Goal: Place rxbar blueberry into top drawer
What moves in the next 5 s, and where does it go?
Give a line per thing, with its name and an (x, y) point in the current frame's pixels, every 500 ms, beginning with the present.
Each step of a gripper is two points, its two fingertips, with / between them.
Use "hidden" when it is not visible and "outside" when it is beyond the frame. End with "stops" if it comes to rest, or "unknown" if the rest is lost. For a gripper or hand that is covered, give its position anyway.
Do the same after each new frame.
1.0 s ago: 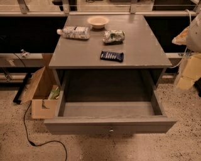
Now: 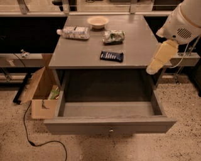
dark blue rxbar blueberry: (112, 56) (112, 56) (112, 56) (112, 56) (112, 56) (112, 56) (112, 56) (112, 56) (112, 57) (114, 58) (114, 64)
robot gripper: (150, 72)/(150, 64) (143, 70)/(144, 62) (129, 66)/(130, 58) (119, 63)/(120, 56) (108, 61)/(110, 54) (102, 60)/(104, 53) (105, 62)/(107, 54) (108, 62)/(110, 54) (109, 59)/(110, 55) (112, 61)/(114, 54) (112, 67)/(114, 59)

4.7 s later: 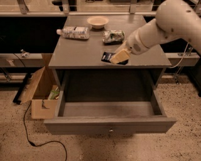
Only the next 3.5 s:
dark blue rxbar blueberry: (115, 58) (114, 67) (112, 75) (111, 83) (111, 90) (111, 94) (111, 93) (111, 92)
robot gripper: (112, 62)/(115, 53) (111, 70)/(114, 62) (110, 79)/(113, 70) (109, 87)/(112, 78) (109, 93)/(111, 85) (108, 97)/(111, 90) (109, 96)/(111, 89) (109, 96)/(111, 89)

